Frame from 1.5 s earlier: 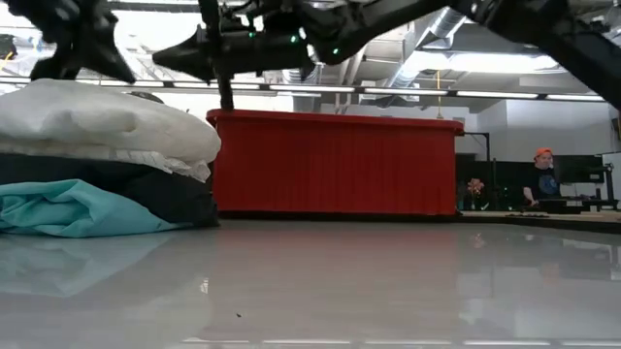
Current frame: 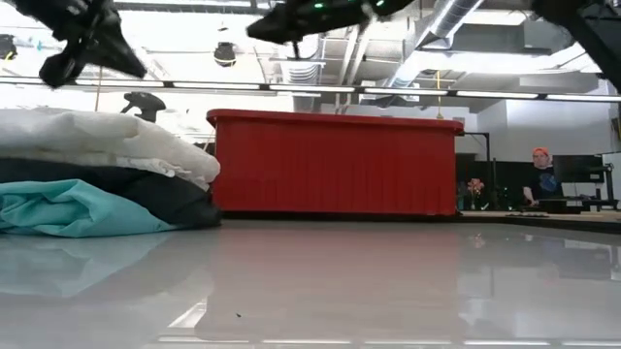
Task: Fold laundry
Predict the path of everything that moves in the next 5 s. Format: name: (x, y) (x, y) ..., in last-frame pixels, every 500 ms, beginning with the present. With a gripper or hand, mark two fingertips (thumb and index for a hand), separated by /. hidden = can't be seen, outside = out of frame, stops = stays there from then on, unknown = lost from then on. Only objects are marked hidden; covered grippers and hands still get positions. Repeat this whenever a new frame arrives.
white shorts: hidden hidden hidden hidden hidden hidden hidden hidden (307, 136) (316, 78) (349, 30)
human hand: outside outside outside outside outside (236, 82)/(160, 109) (187, 136)/(138, 153) (158, 169)/(124, 180) outside outside outside
robot's left gripper: (147, 75)/(148, 73) (180, 9)/outside (255, 0)/outside (301, 58)/(310, 57) (307, 129)/(316, 128) (302, 187)/(311, 187) (287, 210)/(296, 210) (297, 203)/(297, 203) (303, 133)/(303, 133) (308, 36)/(308, 36) outside
robot's right gripper: (246, 27)/(247, 30) (305, 63)/(313, 69) (347, 29)/(355, 37) (372, 30)/(379, 37) (377, 36)/(384, 44) (377, 37)/(384, 45) (375, 34)/(382, 43) (374, 33)/(381, 41) (373, 31)/(380, 38) (382, 37)/(389, 42) (395, 45)/(402, 48)

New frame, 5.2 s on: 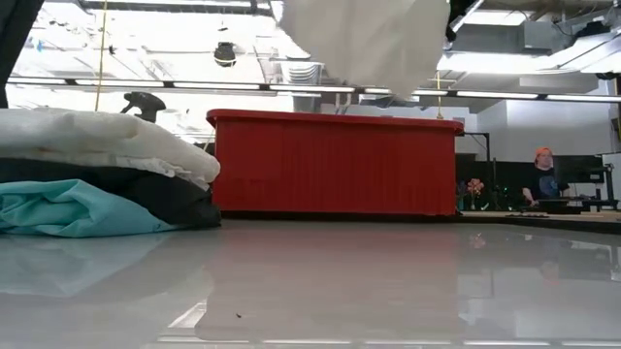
white shorts: (367, 24) (392, 95) (417, 166) (441, 238) (441, 238) (441, 238) (434, 223) (414, 187) (418, 204) (425, 221) (425, 221)
robot's left gripper: outside outside (376, 101)/(382, 77) outside outside outside outside outside outside (321, 135)/(352, 109) (324, 191)/(356, 180)
robot's right gripper: (397, 47)/(405, 51) (400, 55)/(408, 61) (400, 54)/(406, 63) outside/(429, 7) outside (350, 93)/(329, 103) (353, 230)/(340, 222) (347, 101)/(347, 101) (379, 110)/(382, 112) (410, 71)/(412, 80) outside/(450, 13)

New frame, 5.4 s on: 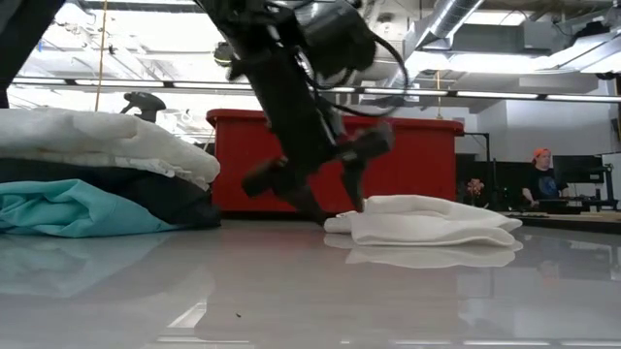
white shorts: (425, 221) (435, 222) (393, 194) (296, 179) (307, 172) (323, 159) (358, 119) (377, 86) (337, 82) (325, 79) (325, 74)
robot's left gripper: (327, 223)/(362, 216) (349, 234)/(354, 232) (340, 99)/(340, 99) (304, 26)/(305, 26) (317, 54)/(317, 54) (328, 58)/(328, 58) (373, 10)/(373, 10) outside outside outside outside
robot's right gripper: outside outside outside outside/(391, 12) outside (344, 22)/(353, 31) outside outside outside outside (315, 26)/(332, 37)

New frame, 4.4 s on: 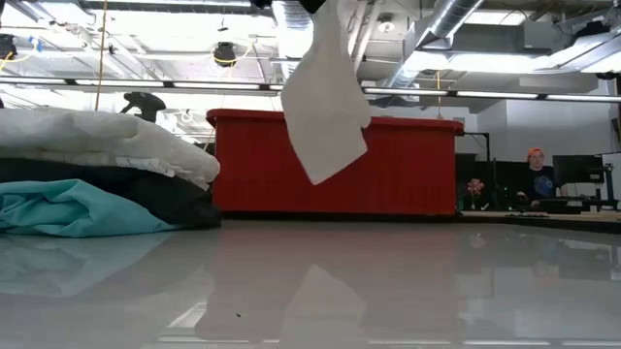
white shorts: (325, 80) (325, 75) (325, 70) (337, 67) (339, 63) (340, 62) (339, 60) (345, 58) (350, 57) (369, 53) (391, 48)
robot's right gripper: outside (314, 11)/(330, 23) (265, 33)/(283, 51) (317, 49)/(336, 53) (348, 50)/(365, 52) (337, 60)/(355, 63) (334, 57)/(334, 57) outside (340, 13)/(357, 23) (347, 21)/(348, 22) outside

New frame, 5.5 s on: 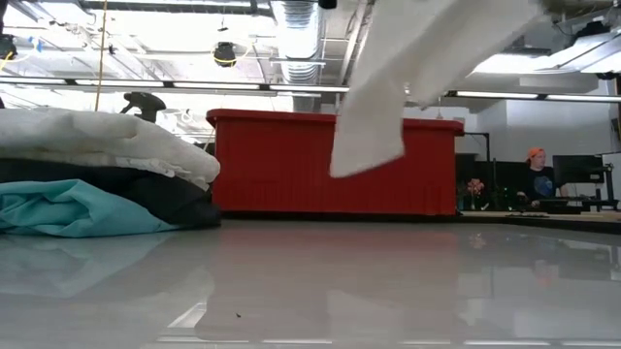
white shorts: (412, 44) (441, 53) (467, 126) (519, 112) (577, 77) (593, 112) (582, 194) (445, 176) (361, 164) (346, 159) (328, 153)
robot's left gripper: outside outside outside (360, 15)/outside (326, 72)/(335, 34) (312, 76)/(320, 38) (288, 81)/(291, 39) (258, 103)/(261, 67) (263, 117)/(273, 99) (287, 86)/(305, 84) (285, 92)/(309, 87)
robot's right gripper: outside outside outside outside outside outside outside (424, 80)/(424, 82) (395, 91)/(395, 92) (372, 83)/(373, 84) (346, 66)/(346, 67)

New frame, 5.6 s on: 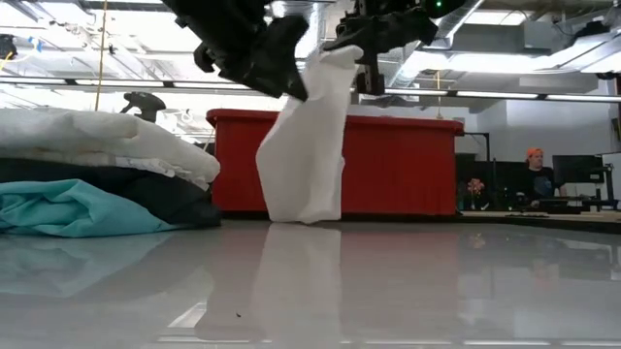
white shorts: (306, 145) (308, 143) (310, 140) (312, 138) (336, 147) (359, 157) (375, 149) (382, 143) (387, 154) (383, 156) (363, 134)
robot's left gripper: (283, 91)/(306, 96) (294, 98)/(319, 105) (296, 92)/(314, 98) (300, 62)/(300, 63) (269, 8)/(270, 8) (288, 79)/(288, 79) (310, 84)/(310, 84) (294, 82)/(294, 82) (250, 73)/(249, 73) (299, 97)/(299, 97) (297, 76)/(297, 76)
robot's right gripper: (326, 49)/(326, 50) (322, 43)/(322, 44) (322, 38)/(322, 40) (338, 52)/(338, 53) (416, 91)/(417, 93) (427, 124)/(427, 124) (426, 104)/(426, 104) (446, 90)/(446, 91) (532, 89)/(531, 89) (429, 103)/(429, 103) (403, 79)/(403, 79)

